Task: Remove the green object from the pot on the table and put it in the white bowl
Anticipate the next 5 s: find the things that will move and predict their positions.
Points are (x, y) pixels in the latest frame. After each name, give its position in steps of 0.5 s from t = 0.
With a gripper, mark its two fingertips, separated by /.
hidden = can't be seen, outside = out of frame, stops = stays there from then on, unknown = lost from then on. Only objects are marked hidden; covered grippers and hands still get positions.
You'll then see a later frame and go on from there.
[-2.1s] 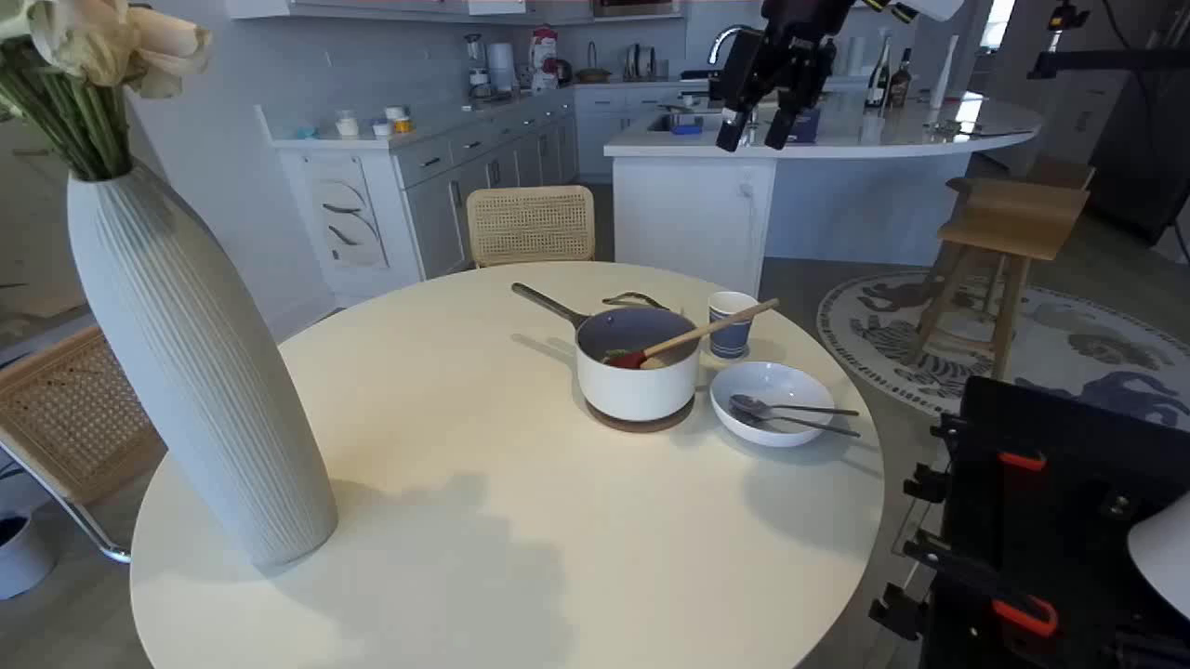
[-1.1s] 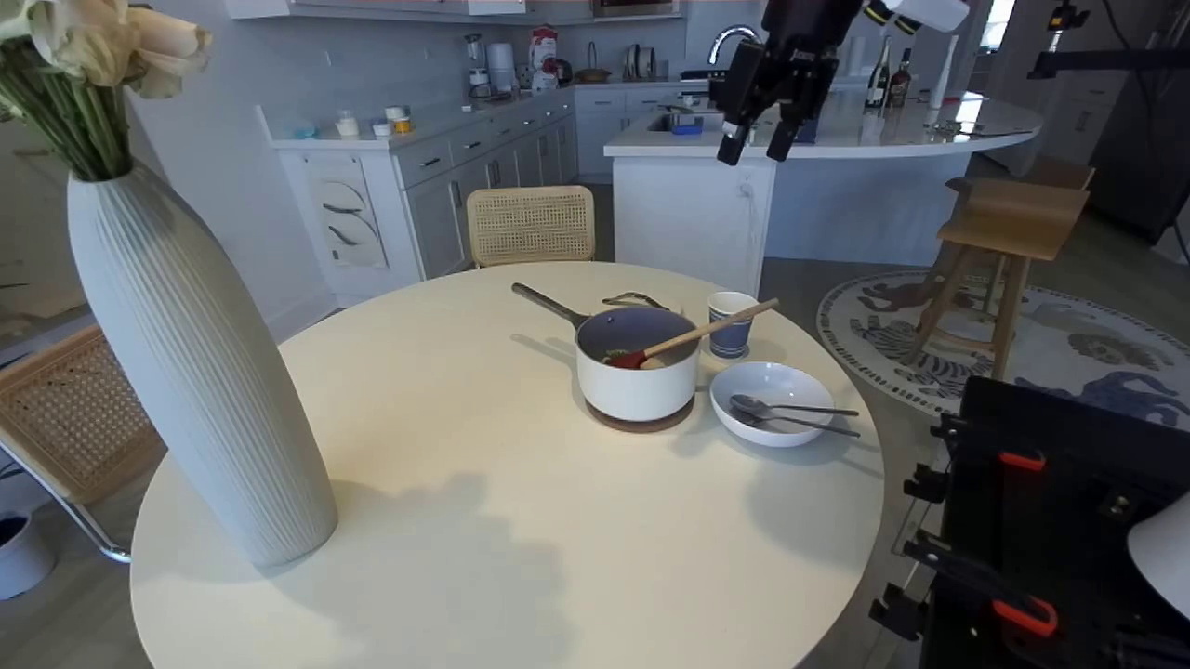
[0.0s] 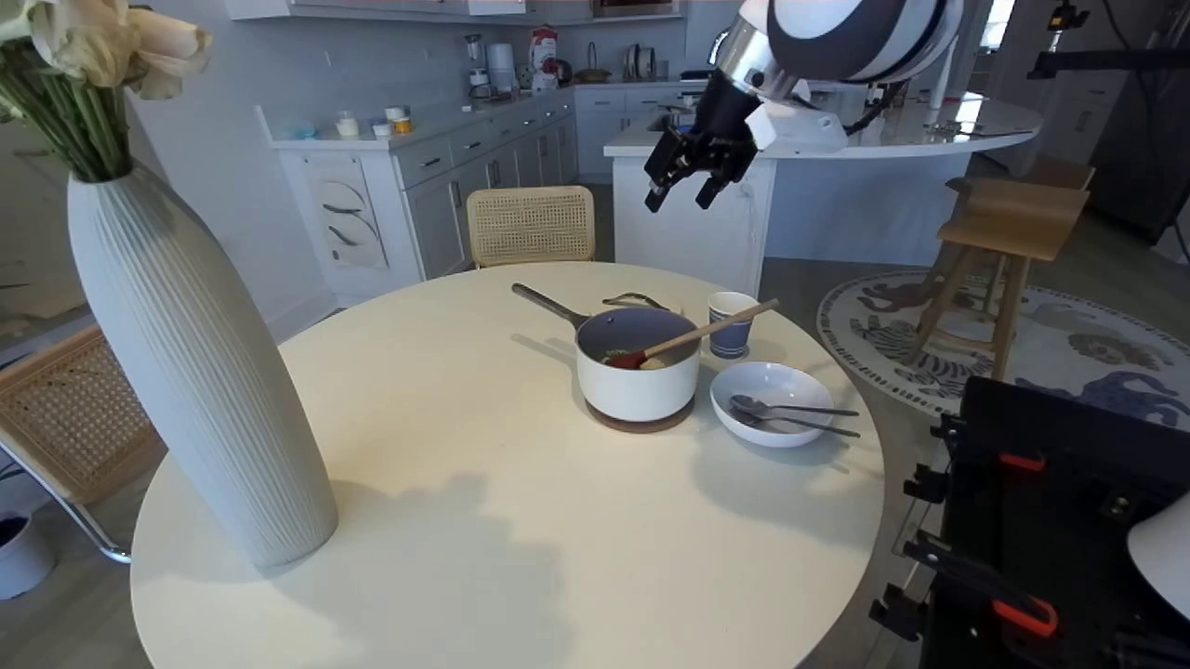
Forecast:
gripper: (699, 203)/(653, 206) (667, 218)/(622, 221) (663, 245)/(620, 251) (647, 275)/(604, 282) (655, 295)/(615, 305) (674, 289)/(638, 304) (698, 286)/(667, 304) (732, 290)/(708, 309) (751, 305)/(731, 324) (757, 306)/(740, 327) (758, 314)/(742, 335)

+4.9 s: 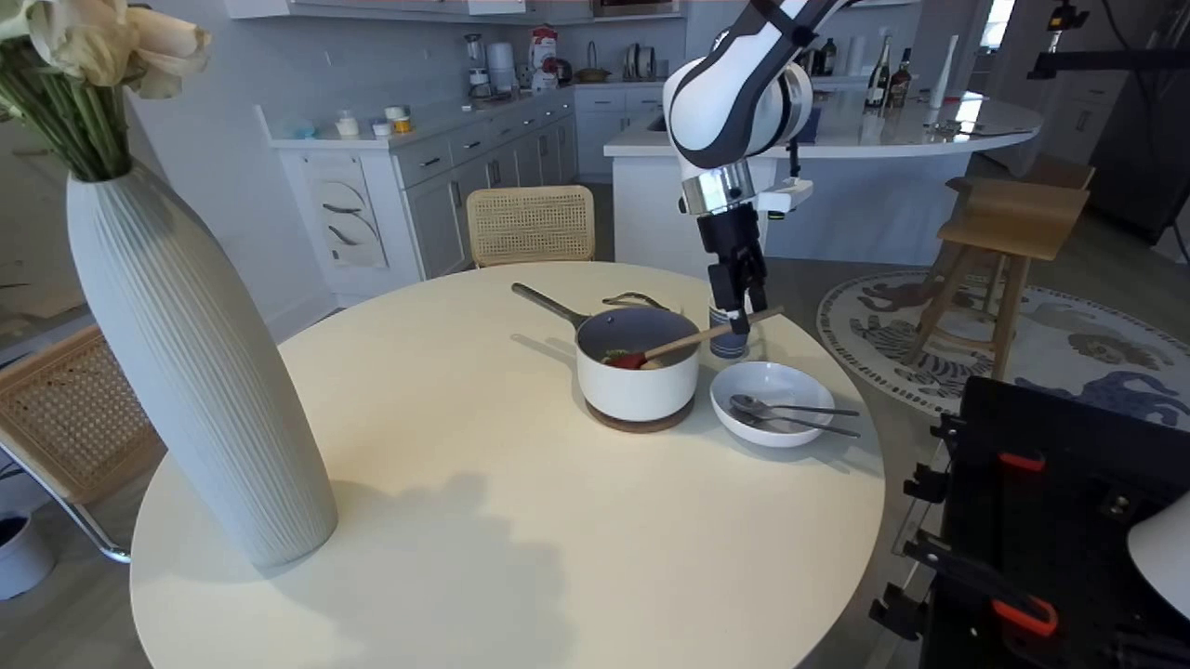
gripper: (759, 312)/(743, 333) (750, 326)/(734, 347) (736, 343)/(716, 361) (727, 339)/(707, 358) (705, 308)/(684, 326) (664, 291)/(633, 309) (656, 307)/(621, 324) (649, 311)/(613, 327) (640, 320)/(604, 336) (635, 333)/(599, 348) (638, 333)/(599, 347)

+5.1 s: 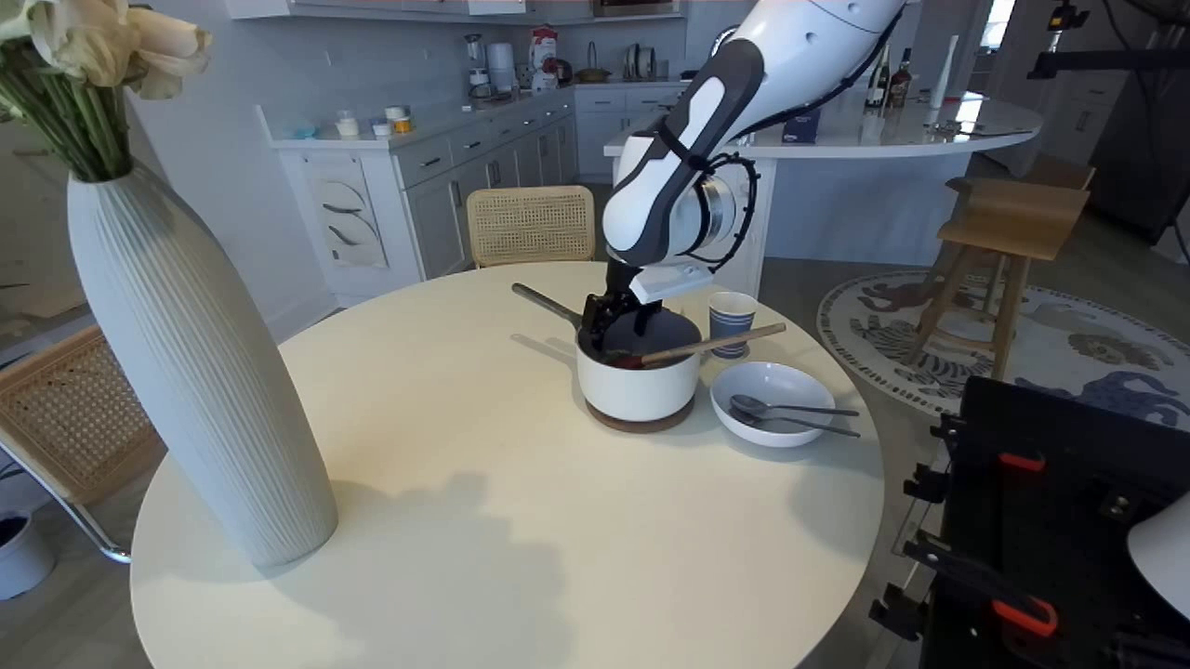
green toy broccoli: (615, 361) (615, 361) (615, 361) (615, 361) (615, 361) (615, 361) (615, 361) (613, 356) (611, 341) (615, 318) (634, 300)
gripper: (638, 333)/(599, 347) (639, 336)/(601, 351) (646, 345)/(609, 361) (647, 342)/(611, 360) (645, 342)/(609, 361) (632, 350)/(611, 361) (622, 354)/(616, 357) (616, 350)/(613, 352) (607, 330)/(605, 331) (615, 306)/(613, 307) (632, 284)/(630, 286)

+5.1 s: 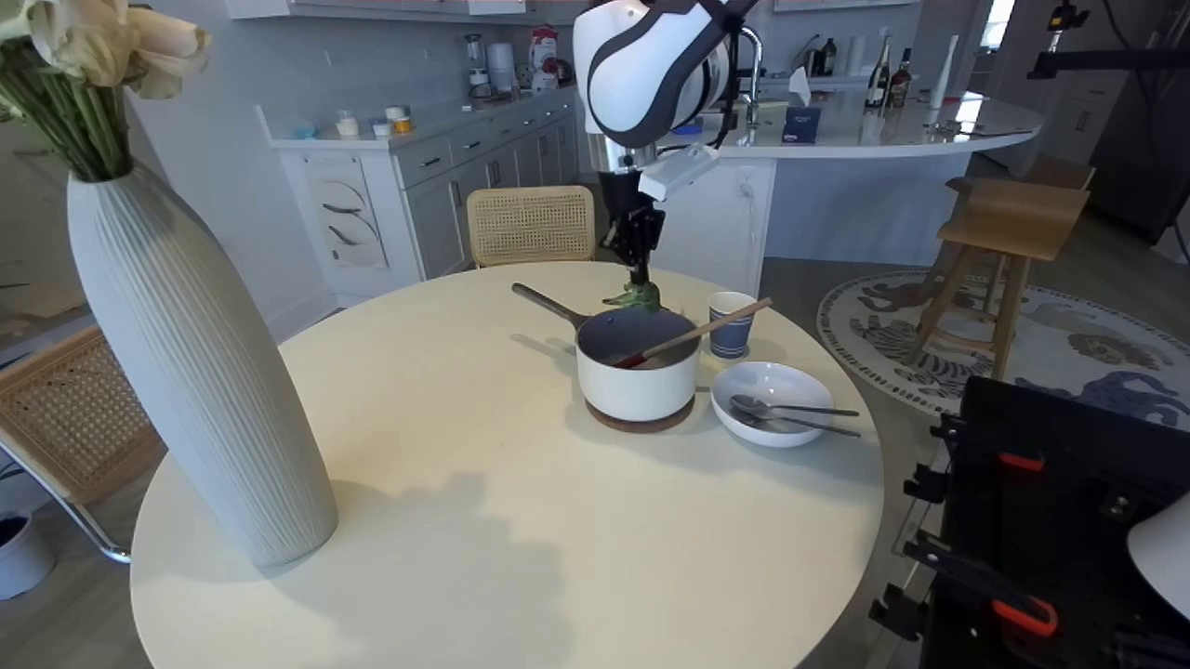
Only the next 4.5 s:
green toy broccoli: (640, 295) (681, 292) (736, 300) (757, 317) (755, 338) (756, 357) (766, 368) (755, 394) stops
gripper: (640, 281)/(638, 282) (678, 275)/(677, 277) (736, 278)/(734, 280) (774, 307)/(772, 309) (771, 330)/(769, 332) (760, 341)/(757, 342) (774, 351)/(772, 352) (781, 348)/(759, 363) (780, 325)/(741, 351) (789, 319)/(754, 348)

